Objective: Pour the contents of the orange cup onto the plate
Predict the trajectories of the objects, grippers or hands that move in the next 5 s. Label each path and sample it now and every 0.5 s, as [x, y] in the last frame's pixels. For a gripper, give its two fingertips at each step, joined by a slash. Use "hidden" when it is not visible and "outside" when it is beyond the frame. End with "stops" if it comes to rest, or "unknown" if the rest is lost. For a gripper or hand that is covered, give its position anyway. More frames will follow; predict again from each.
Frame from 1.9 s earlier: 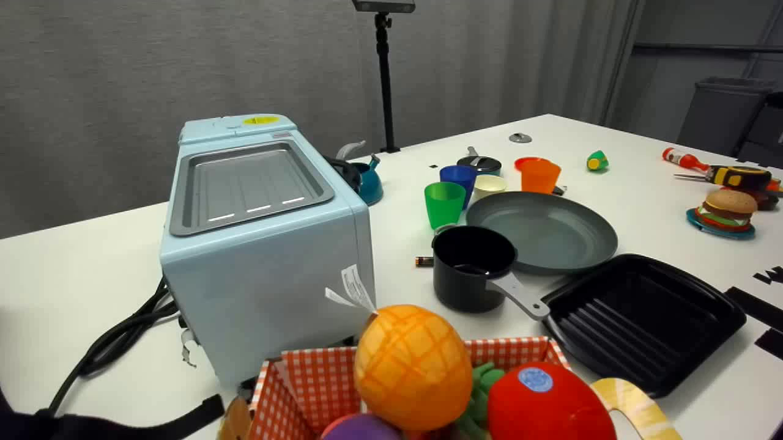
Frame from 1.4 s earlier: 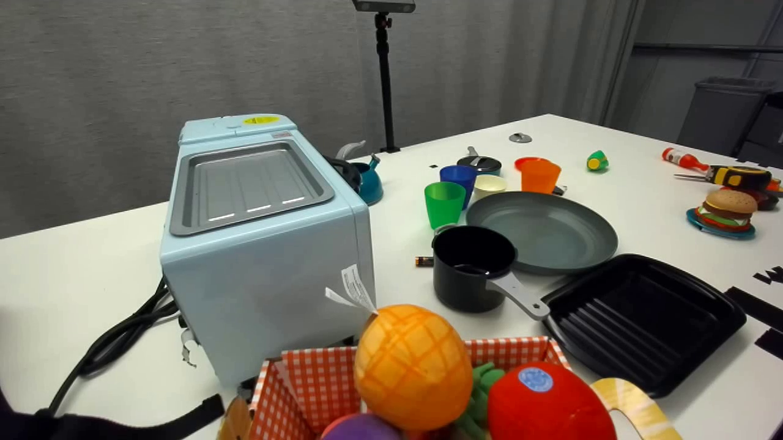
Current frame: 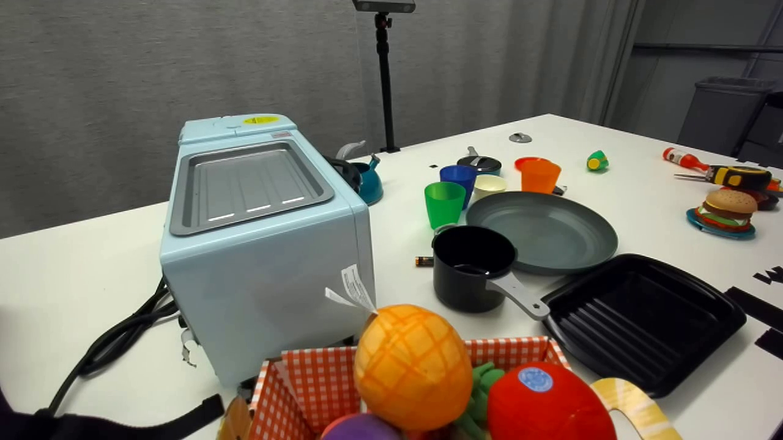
gripper: outside outside outside outside outside [718, 121]/[681, 128] [646, 100]/[602, 103] [609, 106]/[564, 111] [607, 110]/[563, 115] [593, 131]/[551, 135] [571, 131]/[530, 136]

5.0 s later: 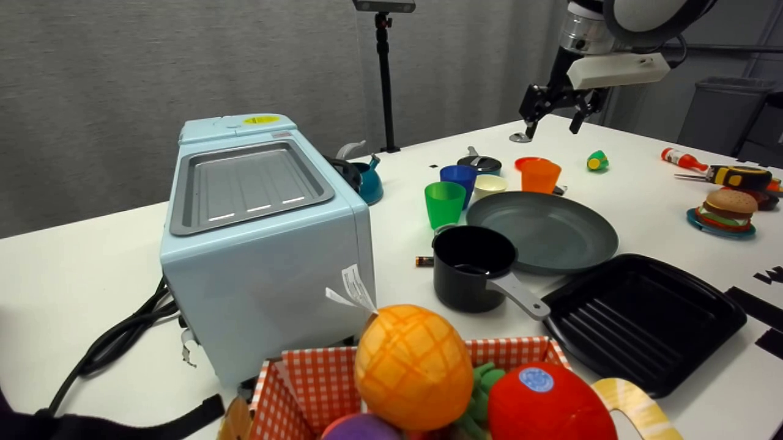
orange plastic cup: [540, 177] [540, 177] [540, 177] [541, 177] [543, 177] [543, 173] [537, 154] [545, 146] [545, 135] [523, 117] [513, 89]
gripper: [571, 131]/[530, 136] [560, 149]/[520, 154] [557, 154]/[518, 159] [557, 162]/[519, 167] [559, 166]/[523, 172] [555, 167]/[525, 172] [545, 133]/[516, 137] [553, 102]/[529, 104] [547, 116]/[525, 119] [518, 107]/[494, 111] [525, 66]/[502, 66]

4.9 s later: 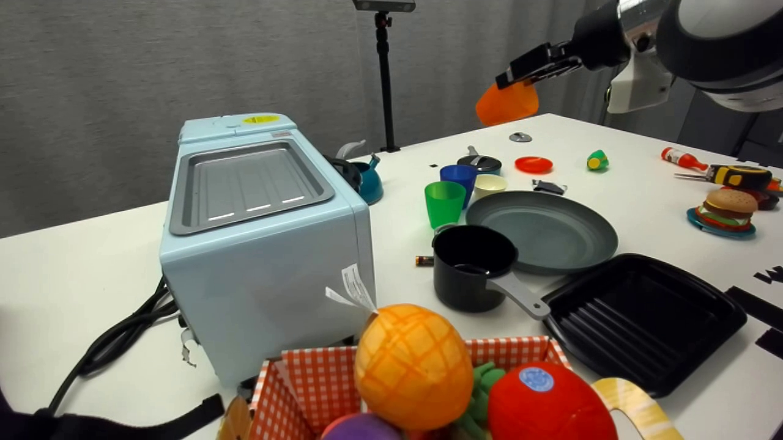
orange plastic cup: [507, 103] [532, 52] [543, 6] hidden [579, 0] [563, 21] [548, 32] [526, 52] [545, 77] [574, 128] [582, 166]
yellow toy french fry: hidden hidden hidden [611, 1] [661, 168] [656, 212] stops
yellow toy french fry: hidden hidden hidden hidden [612, 93] [493, 198] [424, 237] [416, 242] stops
yellow toy french fry: hidden hidden hidden hidden [597, 5] [613, 169] [667, 239] [683, 252] stops
gripper: [520, 81]/[497, 83] [552, 36]/[535, 32] outside outside outside [588, 4]/outside [572, 16]/[561, 3] [542, 37]/[521, 26] [555, 61]/[529, 57] [588, 108]/[561, 113] [587, 158]/[561, 167]

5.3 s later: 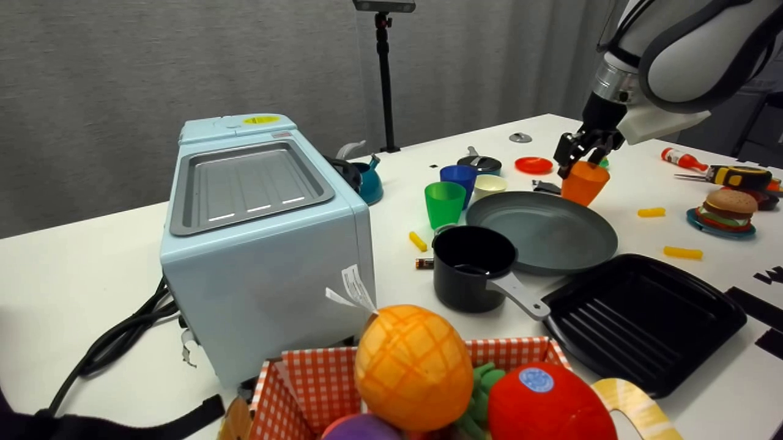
gripper: [589, 167]/[562, 176] [594, 168]/[566, 177] [597, 166]/[565, 175] [600, 162]/[563, 172] [598, 155]/[561, 164] [593, 118]/[554, 124] [602, 80]/[562, 79] [618, 64]/[578, 60] stops

